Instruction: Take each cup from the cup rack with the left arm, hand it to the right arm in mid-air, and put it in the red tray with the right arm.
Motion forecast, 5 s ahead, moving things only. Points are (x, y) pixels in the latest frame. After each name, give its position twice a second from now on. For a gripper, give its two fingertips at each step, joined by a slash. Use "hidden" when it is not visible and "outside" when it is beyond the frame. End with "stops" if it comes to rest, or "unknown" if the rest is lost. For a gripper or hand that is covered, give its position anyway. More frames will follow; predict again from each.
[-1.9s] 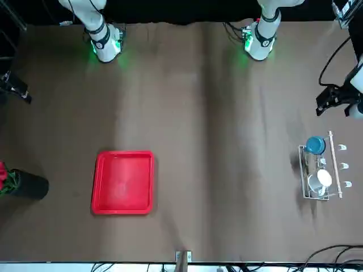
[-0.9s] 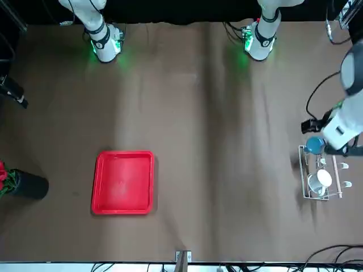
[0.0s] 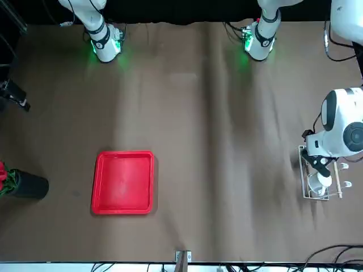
blue cup: hidden hidden hidden hidden hidden hidden hidden (283, 134) (259, 119) (224, 99) (191, 93)
left gripper: (30, 109)/(26, 110) (37, 117)/(32, 117) (43, 119)/(38, 119) (51, 124)/(46, 123) (61, 129)/(54, 129) (75, 128)/(69, 128) (95, 123)/(88, 123) (112, 117)/(102, 121) (126, 110)/(116, 120) (136, 109)/(128, 121) (140, 106)/(136, 116)
right gripper: (305, 147)/(309, 138) (308, 149)/(311, 139) (309, 149)/(312, 139) (310, 149)/(312, 140) (310, 148)/(312, 140) (310, 147)/(312, 139) (308, 144)/(310, 136) (292, 136)/(295, 136) (257, 114)/(261, 122) (222, 93)/(226, 102) (191, 89)/(193, 96)

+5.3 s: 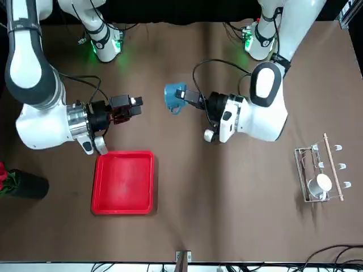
blue cup: (175, 96) (168, 95) (166, 100) (167, 104) (166, 105) (165, 106) (162, 113) (148, 135) (128, 167) (111, 183) (103, 182)
left gripper: (142, 101)/(141, 110) (144, 101)/(144, 107) (144, 98)/(144, 103) (151, 96)/(152, 102) (157, 95)/(158, 99) (161, 95)/(161, 99) (158, 105)/(158, 108) (147, 127)/(147, 130) (131, 158)/(130, 161) (115, 174)/(114, 177) (108, 176)/(107, 179)
right gripper: (176, 93)/(178, 98) (170, 91)/(172, 96) (170, 96)/(171, 101) (170, 101)/(171, 105) (169, 102)/(171, 106) (170, 103)/(171, 108) (172, 108)/(175, 114) (189, 124)/(193, 128) (215, 147)/(219, 147) (257, 159)/(259, 154) (295, 161)/(297, 154)

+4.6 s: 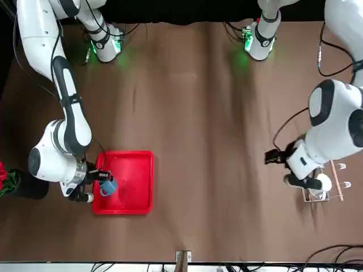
blue cup: (108, 185) (103, 181) (106, 175) stops
white cup: (320, 185) (320, 185) (320, 185) (320, 185) (320, 185) (320, 185) (320, 185) (320, 185) (329, 184) (312, 166) (282, 146)
left gripper: (112, 176)/(111, 179) (108, 175)/(106, 178) (112, 169)/(110, 172) (113, 170)/(111, 173) (115, 173)/(109, 174) (112, 171)/(105, 173) (102, 159)/(95, 159) (100, 145)/(94, 143) (105, 141)/(100, 139) (107, 141)/(103, 138) (115, 139)/(111, 137)
right gripper: (265, 161)/(267, 155) (300, 161)/(302, 154) (307, 164)/(310, 156) (314, 179)/(319, 170) (313, 185)/(321, 175) (313, 187)/(321, 177) (313, 187)/(321, 178) (315, 187)/(322, 178) (324, 184)/(331, 176) (308, 161)/(315, 162) (279, 136)/(286, 146)

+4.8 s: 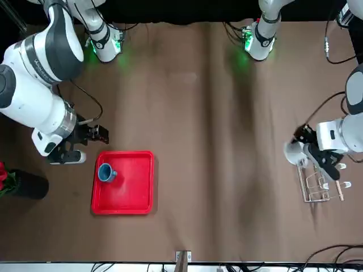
white cup: (296, 152) (261, 136) (227, 120) (204, 116) (189, 119) (175, 123) (173, 123) (173, 123) (173, 124) (170, 128) (167, 133)
left gripper: (108, 141)/(104, 138) (125, 136)/(121, 135) (142, 132)/(137, 133) (151, 131)/(147, 130) (154, 132)/(151, 127) (158, 133)/(156, 125) (162, 132)/(160, 125) (166, 130)/(164, 125) (171, 128)/(168, 126) (169, 131)/(167, 129) (166, 134)/(165, 132)
right gripper: (292, 142)/(299, 152) (260, 127)/(266, 138) (228, 112)/(232, 125) (206, 108)/(209, 121) (191, 111)/(195, 125) (176, 115)/(180, 128) (175, 115)/(179, 128) (174, 116)/(179, 128) (174, 116)/(179, 129) (181, 123)/(185, 135) (188, 130)/(191, 141)

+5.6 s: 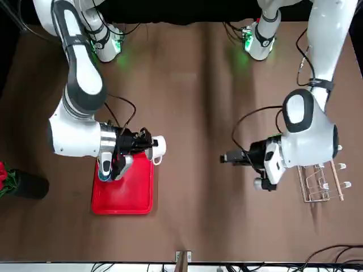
white cup: (156, 148) (143, 162) (133, 178) (129, 189) (126, 194) (127, 188) (129, 183) (131, 181) stops
left gripper: (158, 143)/(155, 144) (146, 153)/(144, 156) (136, 169)/(133, 171) (129, 181)/(127, 183) (125, 186)/(123, 188) (126, 181)/(124, 183) (129, 176)/(127, 178) (133, 173)/(129, 176) (125, 166)/(117, 173) (107, 153)/(94, 168) (89, 139)/(71, 164)
right gripper: (221, 159)/(226, 158) (261, 171)/(265, 164) (293, 168)/(296, 161) (303, 164)/(305, 156) (303, 163)/(305, 155) (304, 164)/(306, 156) (311, 161)/(312, 153) (317, 152)/(319, 144) (319, 147)/(320, 139) stops

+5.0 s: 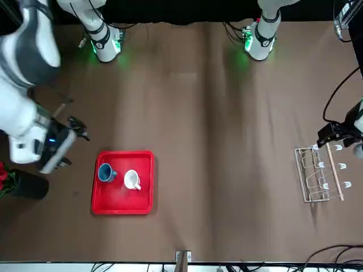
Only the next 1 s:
left gripper: (89, 139)/(71, 164) (55, 114)/(39, 126) (32, 80)/(24, 78)

